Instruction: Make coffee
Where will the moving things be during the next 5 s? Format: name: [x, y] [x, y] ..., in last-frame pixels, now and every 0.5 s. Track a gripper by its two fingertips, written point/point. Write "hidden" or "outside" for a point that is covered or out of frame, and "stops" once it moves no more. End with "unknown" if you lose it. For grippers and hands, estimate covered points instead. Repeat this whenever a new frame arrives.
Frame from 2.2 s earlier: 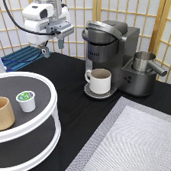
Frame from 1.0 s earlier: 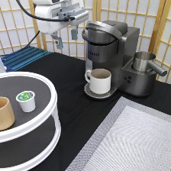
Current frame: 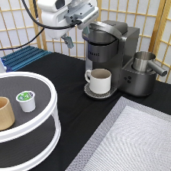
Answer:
coffee machine lid with silver handle: [104, 32] [104, 28] [105, 24] [106, 20] stops
robot gripper: [71, 48]/[88, 34] [79, 38]/[95, 24] [86, 28]/[102, 15] [91, 21]/[107, 10] [86, 19]/[105, 8] [77, 21]/[99, 10] [58, 33]/[85, 24] [35, 52]/[67, 48] [17, 69]/[51, 68] [15, 74]/[45, 80] [15, 75]/[38, 87]

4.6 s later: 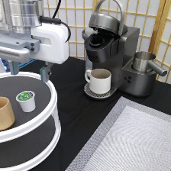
white coffee pod with green top: [26, 101] [26, 101] [26, 101] [26, 101] [25, 101] [27, 93] [36, 76] [55, 56] [72, 36] [77, 35] [82, 33]
robot gripper: [15, 75]/[44, 82] [14, 75]/[36, 88] [15, 86]/[35, 98] [14, 92]/[34, 104] [14, 94]/[31, 104] [18, 87]/[33, 96] [27, 71]/[41, 77] [45, 53]/[59, 55] [62, 35]/[76, 35] [68, 34]/[82, 34] [74, 33]/[87, 33]

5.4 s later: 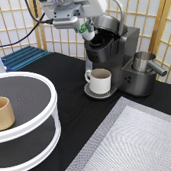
white coffee pod with green top: [86, 32] [88, 27] [89, 24] [88, 29] [90, 36] [91, 39] [93, 35] [91, 38] [90, 41] [92, 44] [92, 42]
robot gripper: [79, 32]/[91, 32] [80, 26]/[93, 27] [81, 23]/[93, 23] [81, 27]/[92, 29] [83, 33]/[94, 37] [84, 36]/[95, 40] [85, 33]/[97, 37] [84, 35]/[95, 40] [84, 37]/[95, 43] [85, 41]/[97, 46] [85, 40]/[98, 46]

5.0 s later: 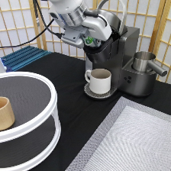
white coffee pod with green top: [92, 42] [93, 41] [94, 41] [94, 41] [94, 41] [94, 41] [96, 40] [99, 40] [100, 40] [100, 41] hidden
coffee machine lid with silver handle: [107, 18] [107, 18] [107, 18] [107, 18] [107, 18] [107, 18] [106, 20] [105, 24] [104, 26] [104, 27] [104, 29]
robot gripper: [85, 40]/[98, 46] [84, 39]/[100, 49] [78, 37]/[95, 47] [72, 26]/[88, 33] [80, 4]/[96, 7] [88, 2]/[105, 5] [94, 9]/[111, 13] [94, 18]/[110, 23] [92, 19]/[108, 26] [88, 23]/[106, 31] [80, 24]/[99, 33]

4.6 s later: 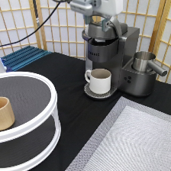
coffee machine lid with silver handle: [104, 28] [104, 29] [104, 29] [104, 29] [104, 31] [103, 33] stops
robot gripper: [87, 24]/[105, 32] [78, 25]/[98, 33] [78, 1]/[99, 7] [87, 2]/[108, 6] [89, 16]/[109, 22] [91, 30]/[110, 37] [92, 25]/[112, 32] [89, 22]/[108, 30] [86, 25]/[105, 34] [85, 32]/[103, 42] [84, 35]/[102, 45]

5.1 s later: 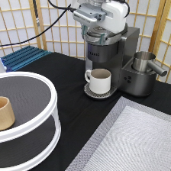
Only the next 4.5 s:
robot gripper: [84, 35]/[102, 45] [85, 39]/[103, 49] [85, 26]/[103, 35] [85, 25]/[105, 30] [85, 24]/[106, 24] [86, 25]/[106, 21] [85, 30]/[102, 24] [83, 33]/[100, 29] [84, 34]/[100, 29] [83, 28]/[99, 24]

